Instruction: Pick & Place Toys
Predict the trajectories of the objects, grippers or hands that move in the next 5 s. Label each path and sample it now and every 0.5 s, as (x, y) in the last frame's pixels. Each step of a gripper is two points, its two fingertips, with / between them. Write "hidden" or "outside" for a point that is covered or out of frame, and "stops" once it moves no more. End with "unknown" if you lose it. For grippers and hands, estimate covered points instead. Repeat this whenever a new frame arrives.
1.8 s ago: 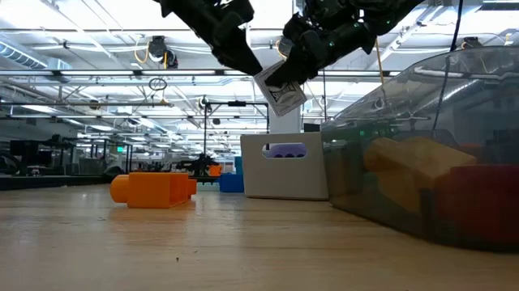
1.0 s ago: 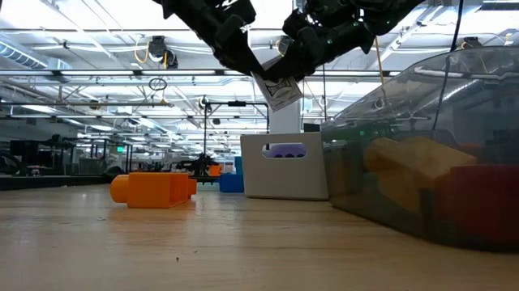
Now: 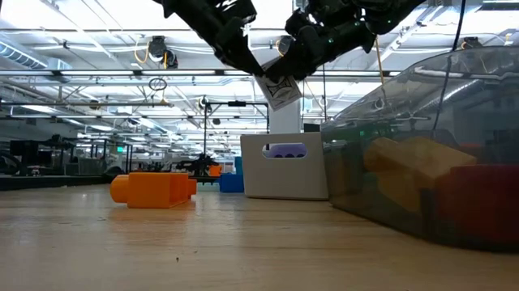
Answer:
playing card: (278, 83) (268, 84) (266, 119) (262, 141) (259, 152) hidden hidden hidden hidden hidden hidden
robot's left gripper: (261, 76)/(262, 75) (254, 76)/(255, 76) (255, 116)/(256, 115) (255, 139)/(256, 138) (253, 145)/(254, 145) (252, 151)/(253, 151) (247, 152)/(250, 152) (247, 146)/(249, 149) (226, 93)/(229, 94) (204, 98)/(205, 92) (240, 108)/(240, 103)
robot's right gripper: (267, 72)/(266, 77) (299, 81)/(299, 87) (310, 105)/(311, 111) (310, 106)/(310, 113) (310, 106)/(310, 113) (310, 106)/(310, 113) (310, 106)/(310, 112) (310, 106)/(310, 112) (307, 103)/(308, 109) (304, 97)/(303, 105) (297, 73)/(293, 86)

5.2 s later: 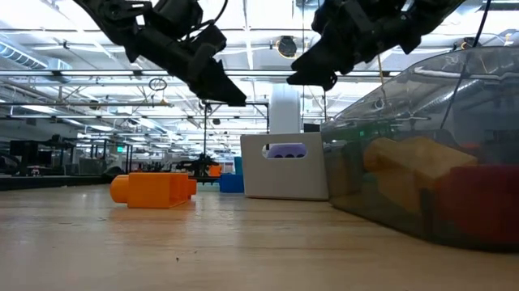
robot's left gripper: (245, 102)/(246, 99) (249, 95)/(251, 91) (250, 94)/(250, 88) (231, 144)/(235, 143) (224, 161)/(231, 159) (218, 168)/(230, 161) (209, 175)/(222, 168) (222, 166)/(227, 163) (231, 152)/(240, 150) (233, 165)/(241, 169) (234, 174)/(241, 178)
robot's right gripper: (293, 65)/(290, 79) (298, 90)/(297, 99) (304, 72)/(299, 87) (314, 57)/(304, 71) (317, 68)/(306, 78) (315, 63)/(303, 72) (313, 58)/(302, 68) (313, 59)/(302, 69) (313, 59)/(302, 68) (312, 62)/(302, 71) (312, 65)/(302, 73)

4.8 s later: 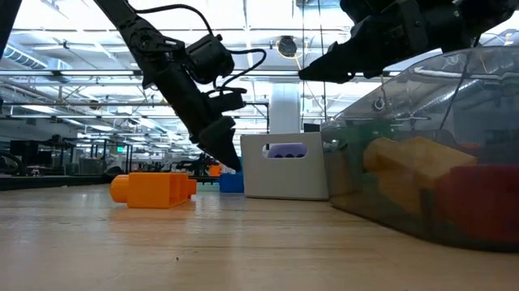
blue toy block: (234, 183) (231, 183) (227, 177) (224, 169) (220, 160) (229, 131) (241, 96) (252, 65) (264, 61) (274, 60) (277, 61)
robot's left gripper: (233, 166)/(241, 169) (242, 176)/(249, 181) (236, 181)/(241, 184) (237, 181)/(241, 184) (231, 167)/(234, 169) (232, 109)/(235, 102) (258, 83)/(259, 66) (264, 71)/(264, 51) (269, 67)/(269, 44) (288, 66)/(288, 42) (291, 70)/(291, 46)
robot's right gripper: (312, 65)/(302, 73) (313, 66)/(302, 74) (313, 66)/(302, 74) (313, 66)/(302, 74) (314, 69)/(303, 77) (325, 73)/(307, 69) (315, 56)/(298, 42) (289, 59)/(281, 43) (289, 48)/(279, 35) (292, 57)/(280, 45) (287, 58)/(280, 49)

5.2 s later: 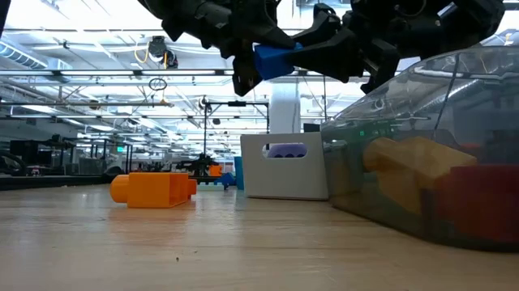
blue toy block: (277, 61) (275, 62) (294, 67) (358, 47) (438, 49) (454, 123) (444, 148) (434, 150) (427, 152) stops
yellow toy block: (417, 174) (417, 174) (417, 174) (417, 174) (417, 174) (417, 174) (415, 184) (414, 189) stops
robot's left gripper: (291, 68)/(291, 47) (300, 60)/(300, 25) (266, 25)/outside (252, 48)/(257, 33) (296, 89)/(306, 76) (300, 77)/(311, 63) (308, 66)/(319, 47) (313, 48)/(323, 22) (279, 50)/(291, 19) (188, 91)/(203, 79) (178, 160)/(201, 160)
robot's right gripper: (286, 56)/(281, 49) (284, 60)/(279, 54) (300, 62)/(295, 55) (364, 37)/(349, 37) (456, 19)/(425, 41) (467, 107)/(436, 118) (453, 133)/(412, 145) (413, 102)/(367, 118) outside/(293, 20) outside outside

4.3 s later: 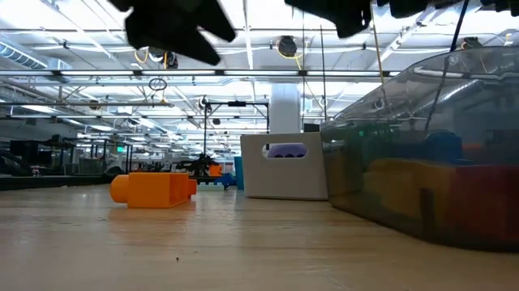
dark orange toy block: (178, 187) (177, 186) (176, 186) (175, 185) (173, 186) (170, 178) (186, 113) (223, 4) (238, 1) (259, 1) (263, 5)
light orange single-stud block: (147, 190) (147, 190) (147, 190) (147, 190) (133, 190) (124, 191) stops
robot's left gripper: (219, 63)/(232, 39) (171, 153)/(194, 152) (180, 169)/(203, 169) (178, 181)/(200, 182) (171, 198)/(193, 202) (176, 199)/(184, 201) (198, 130)/(207, 128) outside outside outside outside
robot's right gripper: outside outside outside outside outside outside outside outside/(252, 6) outside outside outside

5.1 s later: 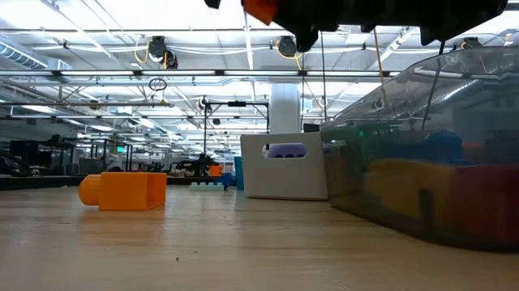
dark orange toy block: (263, 6) (330, 26) (397, 46) (431, 72) (441, 126) (453, 154) stops
robot's left gripper: outside outside outside outside outside (250, 26)/outside (209, 95)/(219, 91) (199, 137)/(207, 139) (212, 153)/(216, 155) (208, 173)/(213, 178) (209, 181)/(214, 185)
robot's right gripper: outside (275, 22)/(267, 31) outside/(411, 17) (446, 113)/(422, 120) (445, 105)/(405, 118) (391, 81)/(357, 94) outside/(315, 11) outside/(309, 18) (344, 25)/(317, 39) stops

